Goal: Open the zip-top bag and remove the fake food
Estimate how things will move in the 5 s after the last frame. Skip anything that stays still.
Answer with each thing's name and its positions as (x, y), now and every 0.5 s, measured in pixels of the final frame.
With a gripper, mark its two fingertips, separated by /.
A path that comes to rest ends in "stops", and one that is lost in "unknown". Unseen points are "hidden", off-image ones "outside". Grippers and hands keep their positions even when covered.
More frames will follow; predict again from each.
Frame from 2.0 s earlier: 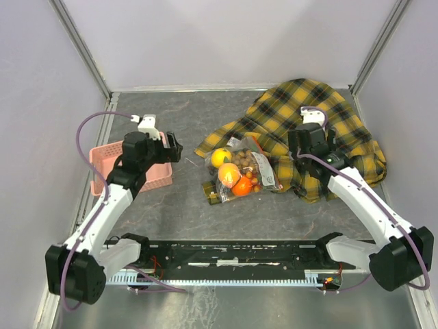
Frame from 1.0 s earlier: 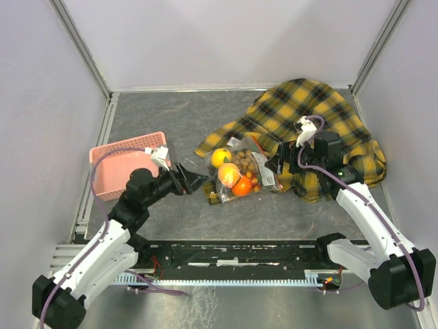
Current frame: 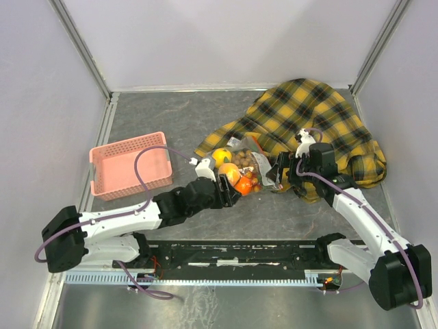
robot's left gripper: (226, 194)/(240, 193) (217, 198)/(228, 197) (224, 192)/(224, 192) (210, 170)/(210, 170) (209, 184)/(218, 184) (209, 185)/(217, 185) (225, 187)/(238, 192) (235, 185)/(247, 204) (242, 177)/(253, 195) (243, 171)/(250, 180) (238, 170)/(238, 170)
robot's right gripper: (267, 174)/(284, 173) (266, 173)/(282, 172) (266, 174)/(283, 172) (266, 175)/(282, 174) (270, 178)/(279, 179) (269, 177)/(275, 178) (270, 178)/(270, 178) (267, 170)/(267, 170) (258, 166)/(258, 166) (252, 164)/(252, 164) (254, 168)/(263, 165)

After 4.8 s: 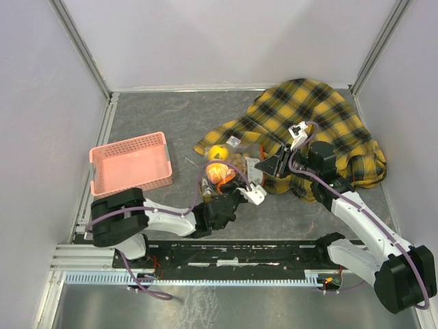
clear zip-top bag of fake fruit: (233, 170) (237, 171) (237, 171) (235, 172) (235, 170) (235, 167) (235, 165) (234, 162) (232, 160) (232, 168) (226, 178)
bunch of small brown fake fruit: (237, 162) (241, 164) (241, 164) (240, 164) (238, 162) (237, 160) (236, 159) (234, 158) (233, 158) (238, 168) (239, 177)
robot's left gripper: (241, 173)/(241, 173) (241, 175)/(242, 176) (230, 185)/(242, 202) (233, 193)/(243, 213) (230, 186)/(241, 207) (225, 178)/(237, 199) (235, 174)/(247, 194) (241, 168)/(252, 181) (242, 171)/(242, 171) (220, 161)/(220, 161) (222, 164)/(222, 164)
robot's right gripper: (255, 165)/(258, 165) (262, 169)/(279, 163) (259, 181)/(268, 184) (258, 183)/(258, 183) (256, 175)/(256, 175) (253, 168)/(253, 168) (250, 165)/(250, 165) (247, 164)/(247, 164) (243, 162)/(243, 162) (248, 160)/(257, 147) (242, 167)/(249, 150)

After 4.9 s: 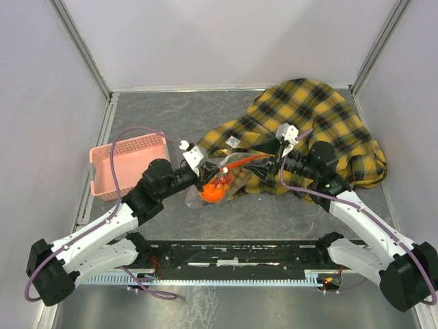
robot's left gripper: (223, 166)/(223, 166) (226, 159)/(226, 159) (231, 157)/(231, 157) (228, 158)/(228, 158) (209, 151)/(219, 161) (218, 156)/(228, 175) (222, 157)/(226, 163) (226, 161)/(226, 161) (228, 163)/(228, 163) (229, 163)/(229, 163) (223, 160)/(223, 160)
robot's right gripper: (243, 165)/(250, 148) (239, 164)/(244, 147) (239, 156)/(242, 149) (242, 151)/(242, 151) (242, 153)/(242, 153) (241, 156)/(241, 156) (239, 158)/(239, 158) (232, 166)/(238, 148) (227, 165)/(229, 154) (227, 161)/(227, 161) (227, 160)/(227, 160)

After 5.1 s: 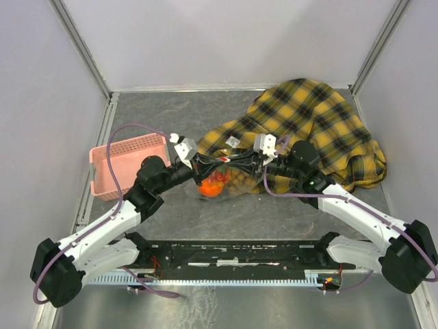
clear zip-top bag of fake fruit: (226, 178) (226, 176) (225, 175) (222, 171) (219, 167) (214, 162) (210, 156) (206, 150) (204, 146) stops
bunch of small brown fake fruit: (239, 180) (237, 180) (235, 180) (229, 175) (223, 171) (218, 167) (213, 162) (209, 156) (206, 152) stops
robot's left gripper: (223, 160)/(223, 160) (219, 159)/(219, 159) (216, 156)/(216, 156) (208, 148)/(208, 148) (201, 142)/(201, 142) (195, 135)/(195, 135) (189, 129)/(189, 129) (184, 123)/(184, 123) (184, 118)/(184, 118) stops
robot's right gripper: (227, 160)/(227, 160) (229, 159)/(229, 159) (233, 158)/(233, 158) (235, 157)/(235, 157) (236, 157)/(236, 157) (236, 157)/(236, 157) (237, 155)/(237, 155) (238, 156)/(238, 156) (241, 156)/(241, 156) (242, 157)/(242, 157) (245, 160)/(245, 160)

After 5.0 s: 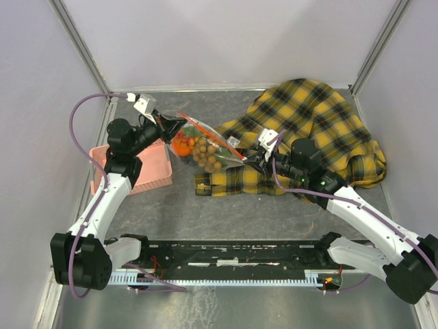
clear zip-top bag of fake fruit: (205, 146) (206, 145) (213, 158) (221, 168) (231, 165) (261, 142) (263, 149) (251, 158) (244, 163) (246, 159) (246, 158)
bunch of small brown fake fruit: (206, 153) (207, 150) (218, 162) (225, 172) (232, 166) hidden (249, 165) (240, 160) (233, 166) (233, 163) (232, 163)
robot's left gripper: (185, 118)/(185, 118) (190, 121)/(190, 121) (207, 144)/(207, 144) (207, 150)/(207, 150) (206, 149)/(207, 151) (185, 139)/(197, 145) (191, 169)/(197, 166) (210, 174)/(214, 173) (215, 172)/(221, 167) (219, 171)/(227, 164) (222, 164)/(231, 158)
robot's right gripper: (245, 159)/(245, 159) (242, 175)/(250, 158) (233, 158)/(245, 139) (232, 157)/(237, 149) (235, 155)/(235, 155) (263, 108)/(263, 108) (250, 162)/(250, 162) (242, 147)/(242, 147) (233, 154)/(233, 154) (230, 151)/(230, 151) (228, 151)/(228, 151)

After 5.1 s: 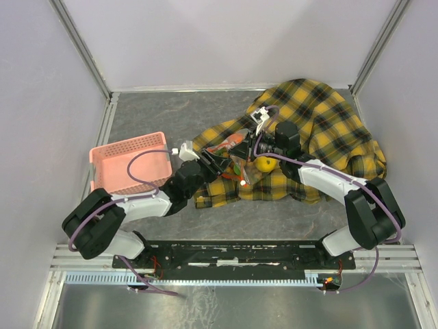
clear zip-top bag of fake fruit: (246, 158) (246, 158) (246, 158) (245, 159) (244, 159) (241, 162) (238, 168) (236, 166) (237, 171) stops
bunch of small brown fake fruit: (232, 163) (232, 163) (232, 163) (231, 163) (226, 160) (220, 159) (215, 162) (212, 165) (214, 174) stops
robot's left gripper: (222, 165)/(230, 158) (226, 166)/(236, 159) (231, 161)/(234, 159) (226, 159)/(229, 157) (223, 161)/(227, 160) (212, 156)/(216, 154) (213, 160)/(217, 158) (203, 156)/(207, 154) (210, 168)/(221, 165) (205, 183)/(210, 182) (219, 189)/(224, 186)
robot's right gripper: (228, 151)/(228, 151) (227, 152)/(227, 152) (228, 152)/(228, 152) (238, 153)/(238, 153) (240, 153)/(240, 153) (232, 154)/(232, 154) (220, 167)/(220, 167) (225, 169)/(225, 169) (223, 171)/(223, 171) stops

